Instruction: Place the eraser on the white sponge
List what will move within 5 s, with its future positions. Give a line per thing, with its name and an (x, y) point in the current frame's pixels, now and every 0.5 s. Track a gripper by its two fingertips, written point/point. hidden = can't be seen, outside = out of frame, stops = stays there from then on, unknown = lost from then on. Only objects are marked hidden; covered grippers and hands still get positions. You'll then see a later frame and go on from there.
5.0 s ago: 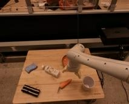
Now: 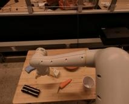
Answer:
robot's right gripper: (53, 76)/(37, 78) (50, 78)/(35, 80) (47, 80)/(32, 83) (46, 80)/(30, 85) (44, 81)/(29, 86) (42, 81)/(27, 87) (41, 81)/(27, 88) (39, 81)/(27, 93) (36, 83)/(26, 97) (35, 84)/(26, 98) (36, 84)/(27, 98)

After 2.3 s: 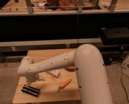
black eraser with white stripes: (31, 91) (31, 91) (31, 91) (31, 91) (31, 91) (31, 91) (31, 89) (32, 87) (33, 85) (33, 82) (34, 80)
robot's right gripper: (43, 81)/(27, 87) (41, 81)/(26, 88) (40, 81)/(26, 90) (37, 82)/(26, 96) (36, 84)/(26, 97) (36, 84)/(27, 98) (36, 86)/(29, 97) (34, 89)/(32, 92) (33, 90)/(33, 91) (36, 85)/(35, 86) (36, 83)/(36, 84)

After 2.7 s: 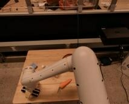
black eraser with white stripes: (31, 91) (32, 89) (32, 86) (33, 84) (34, 82) (34, 79) (35, 77) (36, 75) (36, 72) (37, 70) (38, 68)
robot's right gripper: (36, 84)/(27, 98) (35, 87)/(30, 95) (33, 90)/(33, 91) (34, 89)/(33, 90) (36, 85)/(35, 86) (37, 82)/(36, 83) (37, 79)/(37, 80) (38, 77)/(38, 78) (38, 74)/(38, 75) (38, 72)/(38, 73) (39, 70)/(38, 71)

